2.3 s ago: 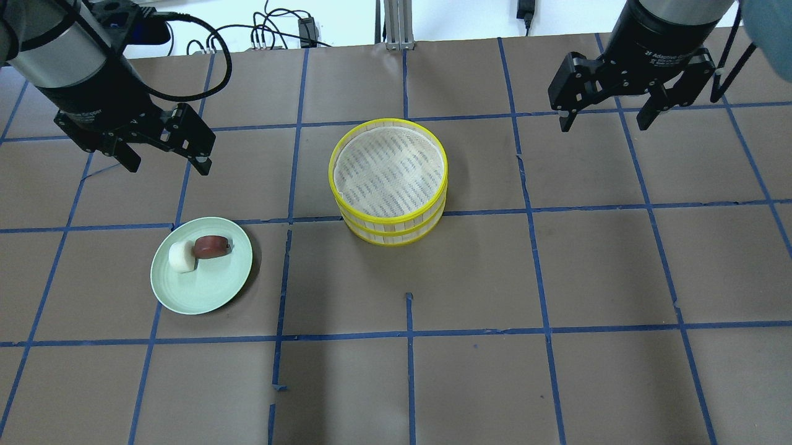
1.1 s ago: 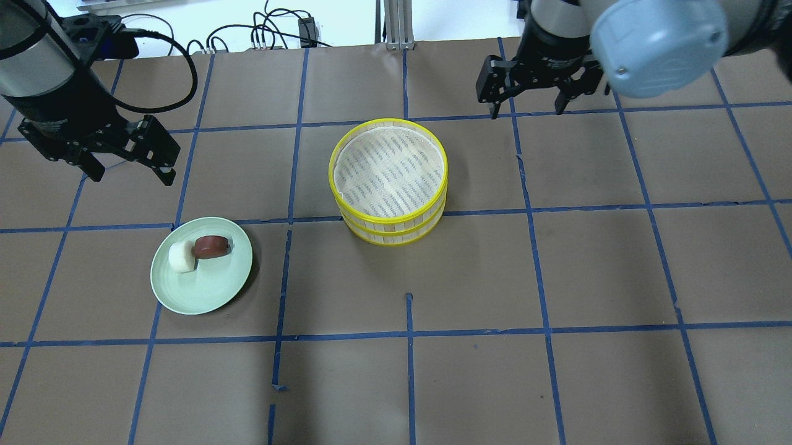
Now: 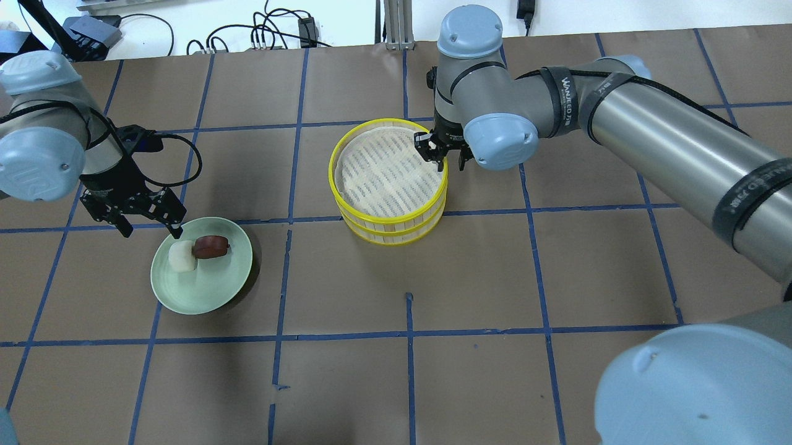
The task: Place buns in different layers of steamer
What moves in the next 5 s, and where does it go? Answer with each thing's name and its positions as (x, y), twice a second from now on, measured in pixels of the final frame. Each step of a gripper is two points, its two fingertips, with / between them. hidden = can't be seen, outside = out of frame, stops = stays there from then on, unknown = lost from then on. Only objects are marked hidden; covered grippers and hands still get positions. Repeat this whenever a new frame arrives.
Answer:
yellow-rimmed steamer layer with cloth liner: (389, 176) (416, 156) (444, 136) (518, 128) (592, 119) (610, 119) (609, 121) (608, 124) (608, 125) (590, 123) (512, 130)
white bun: (182, 257) (182, 257) (182, 257) (180, 256) (179, 255) (173, 225) (208, 192) (317, 170) (387, 165) (401, 156) hidden
robot's left gripper: (133, 236)/(179, 237) (138, 241)/(183, 243) (145, 245)/(188, 246) (161, 254)/(182, 254) (168, 257)/(181, 257) (160, 225)/(161, 225) (221, 182)/(223, 182) (340, 160)/(342, 160) (366, 169)/(379, 168) (334, 154)/(379, 149) (238, 140)/(289, 137)
robot's right gripper: (443, 164)/(461, 164) (454, 161)/(458, 160) (505, 130)/(510, 130) (611, 113)/(616, 112) (683, 102)/(689, 101) (687, 101)/(693, 100) (684, 105)/(690, 104) (682, 106)/(688, 106) (682, 107)/(688, 106) (673, 108)/(679, 107) (581, 117)/(586, 117)

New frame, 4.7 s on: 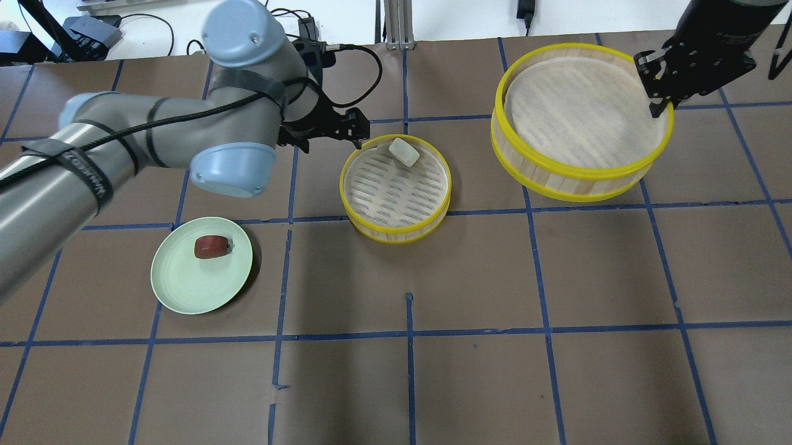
yellow-rimmed steamer layer with cloth liner: (582, 122) (475, 135) (410, 148) (399, 159) (397, 165) (394, 169) stops
robot's left gripper: (308, 148)/(356, 144) (196, 138)/(251, 137) (140, 154)/(201, 155) (143, 162)/(205, 162) (146, 165)/(207, 166) (146, 167)/(207, 168) (147, 169)/(208, 170) (147, 169)/(208, 170) (147, 169)/(208, 170) (147, 174)/(207, 177) (146, 176)/(207, 179)
robot's right gripper: (654, 111)/(659, 111) (536, 122)/(541, 122) (464, 147)/(469, 147) (457, 155)/(461, 155) (452, 162)/(456, 163) (450, 165)/(455, 165) (451, 168)/(455, 169) (451, 169)/(455, 169) (446, 167)/(460, 168) (470, 130)/(516, 133) (555, 111)/(623, 114)

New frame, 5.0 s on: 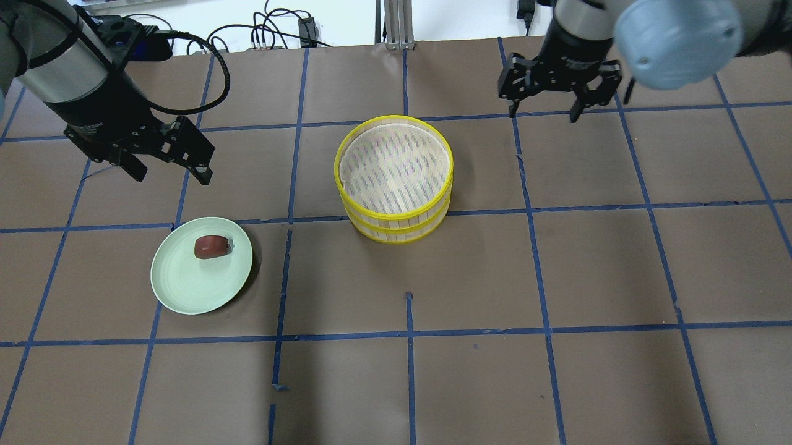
brown bun: (212, 247) (212, 247) (212, 247) (212, 247) (211, 246) (206, 217) (249, 160) (304, 126) (340, 133) (362, 160) (366, 176)
robot's left gripper: (146, 176)/(207, 179) (140, 184)/(198, 187) (156, 217)/(204, 219) (173, 230)/(215, 233) (191, 248)/(222, 250) (201, 219)/(208, 220) (253, 144)/(259, 144) (346, 115)/(351, 114) (365, 137)/(387, 134) (337, 138)/(383, 133) (287, 138)/(336, 133)
robot's right gripper: (552, 110)/(618, 113) (557, 135)/(627, 133) (553, 126)/(624, 121) (556, 124)/(626, 118) stops

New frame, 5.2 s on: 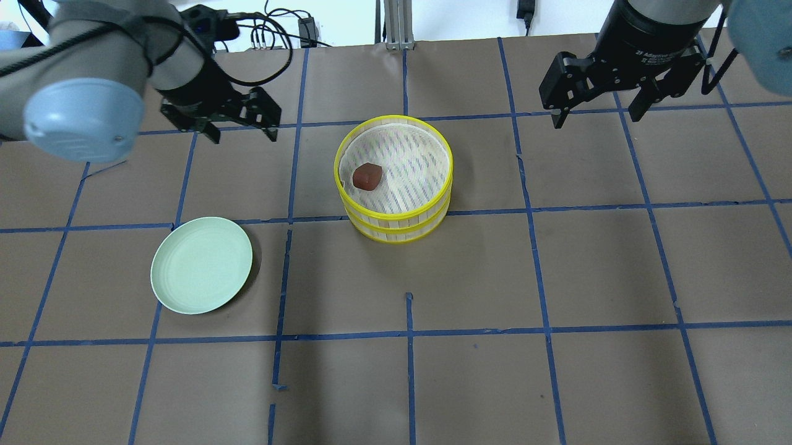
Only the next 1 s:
robot's left gripper: (225, 141)/(277, 138) (123, 169)/(187, 170) (120, 173)/(185, 174)

